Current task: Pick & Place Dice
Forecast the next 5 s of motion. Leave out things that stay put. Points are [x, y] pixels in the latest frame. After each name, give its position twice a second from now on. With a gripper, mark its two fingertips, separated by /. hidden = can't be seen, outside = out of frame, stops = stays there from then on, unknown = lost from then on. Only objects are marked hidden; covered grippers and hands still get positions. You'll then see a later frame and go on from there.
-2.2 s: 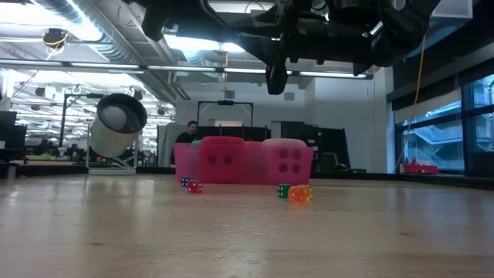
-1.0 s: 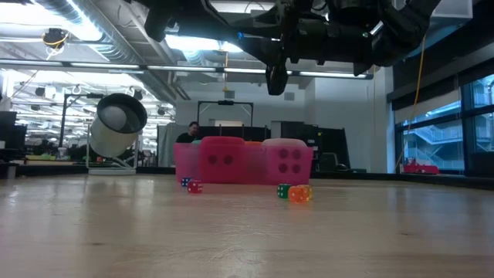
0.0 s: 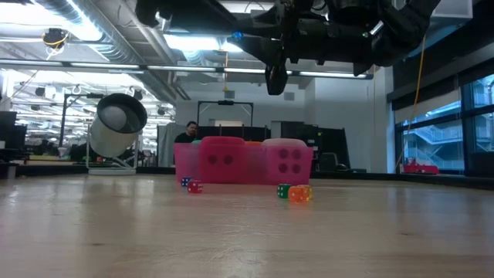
small translucent blue die: [237, 36] [251, 53] [266, 71] [278, 90] [284, 118] hidden hidden hidden hidden hidden hidden
robot's left gripper: [235, 26]/[233, 31] outside [175, 10]/[173, 7] [173, 29]/[168, 19] [176, 30]/[170, 18] [175, 31]/[170, 19] [175, 32]/[169, 21] [179, 43]/[173, 33] [180, 40]/[175, 30] [180, 41]/[176, 33] [180, 43]/[177, 36]
robot's right gripper: [229, 29]/[228, 38] [234, 15]/[233, 24] [260, 58]/[261, 63] [277, 87]/[278, 89] [280, 119]/[282, 121] [273, 136]/[275, 137] [283, 156]/[284, 156] [285, 157]/[286, 157] [284, 157]/[287, 156] [283, 145]/[286, 144] [271, 89]/[272, 97]

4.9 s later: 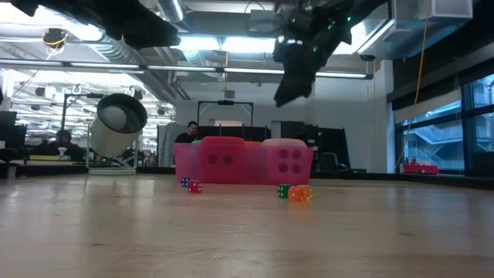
robot's left gripper: [180, 43]/[178, 36] [174, 48]/[170, 42] [172, 45]/[169, 40] [172, 48]/[164, 37] [183, 75]/[174, 63] [194, 77]/[186, 63] stops
robot's right gripper: [274, 101]/[276, 107] [272, 71]/[272, 83] [277, 25]/[271, 47] [263, 29]/[259, 54] [287, 103]/[278, 115] [332, 166]/[320, 166] [324, 187]/[314, 182] [310, 198]/[301, 192] [308, 198]/[301, 193] stops

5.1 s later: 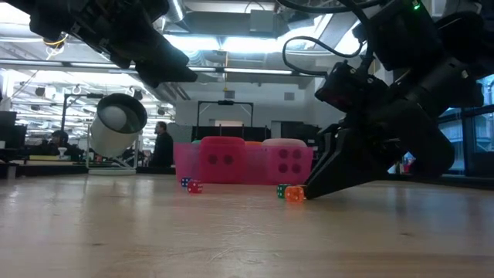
small yellow die: [303, 192] [295, 151] [283, 108] [263, 61] [253, 40] [251, 37] [248, 33] [247, 33] [247, 33] hidden hidden
robot's left gripper: [195, 78]/[187, 64] [195, 78]/[187, 64] [203, 70]/[202, 48] [217, 48]/[218, 19] [234, 49]/[235, 19] [249, 48]/[249, 18] [249, 53]/[250, 24] [249, 47]/[250, 31] [249, 42]/[249, 37] stops
robot's right gripper: [305, 195]/[303, 194] [301, 175]/[299, 175] [288, 100]/[287, 101] [263, 53]/[263, 51] [252, 37]/[252, 36] [250, 34]/[251, 33] [250, 35]/[250, 34] [249, 34]/[249, 33] [249, 35]/[250, 34] [246, 30]/[247, 30] [251, 31]/[255, 27]

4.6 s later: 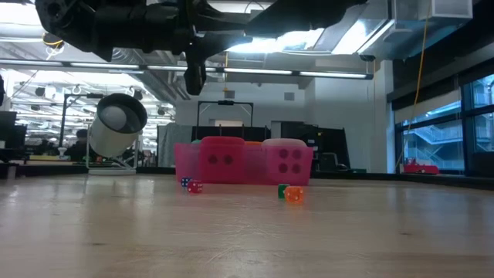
robot's left gripper: [249, 42]/[249, 37] [249, 42]/[249, 38] [228, 51]/[228, 48] [200, 92]/[201, 91] [195, 120]/[196, 119] [197, 130]/[198, 130] [186, 154]/[187, 154] [193, 167]/[193, 167] [195, 162]/[197, 163] [205, 135]/[208, 135] [233, 61]/[234, 55]
robot's right gripper: [246, 29]/[246, 30] [256, 24]/[261, 20] [302, 17]/[305, 19] [326, 19]/[328, 33] [330, 15]/[329, 32] [331, 11]/[329, 30] [332, 11]/[329, 30] [332, 11]/[329, 30] [333, 18]/[329, 36] [332, 18]/[329, 36] outside/[328, 18]

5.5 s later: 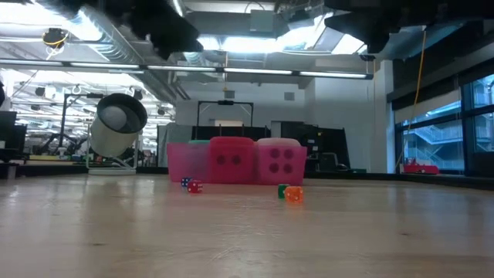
small dark blue die: [186, 182] [186, 182] [186, 182] [186, 182] [186, 182] [186, 182] [186, 182] [186, 182] [192, 179] [190, 145] [197, 49]
robot's left gripper: [202, 49]/[198, 39] [172, 97]/[166, 87] [171, 139]/[167, 136] [183, 175]/[181, 175] [185, 178]/[185, 181] [183, 182]/[182, 184] [182, 183]/[181, 184] [183, 182]/[183, 183] [189, 179]/[188, 179] [187, 145]/[187, 145] [196, 54]/[195, 53]
robot's right gripper: [325, 4]/[325, 22] [325, 5]/[321, 29] [317, 44]/[313, 65] [318, 45]/[313, 65] [318, 46]/[313, 65] [318, 46]/[313, 65] [318, 46]/[313, 65] [318, 46]/[313, 65] [318, 46]/[313, 65] [318, 46]/[313, 65] [315, 41]/[312, 64]

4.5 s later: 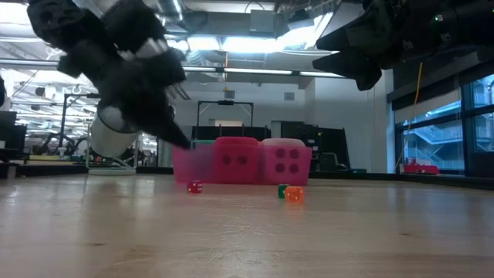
small dark blue die: [190, 145] [197, 49] [218, 48] [240, 46] [262, 44] [262, 44] [262, 45] [262, 44] [265, 46] [276, 58] [287, 69]
robot's left gripper: [187, 145]/[187, 145] [196, 54]/[195, 53] [226, 53]/[226, 54] [254, 50]/[254, 51] [258, 46]/[258, 47] [257, 46]/[257, 47] [257, 46]/[257, 47] [258, 44]/[257, 46] [259, 43]/[259, 46] [254, 31]/[254, 37] [214, 22]/[213, 22]
robot's right gripper: [318, 46]/[313, 65] [315, 41]/[312, 64] [295, 29]/[292, 60] [269, 28]/[268, 61] [259, 29]/[259, 60] [259, 31]/[259, 59] [259, 39]/[259, 51] [259, 40]/[259, 48] [260, 40]/[259, 47] [260, 39]/[259, 46] [272, 43]/[273, 48]

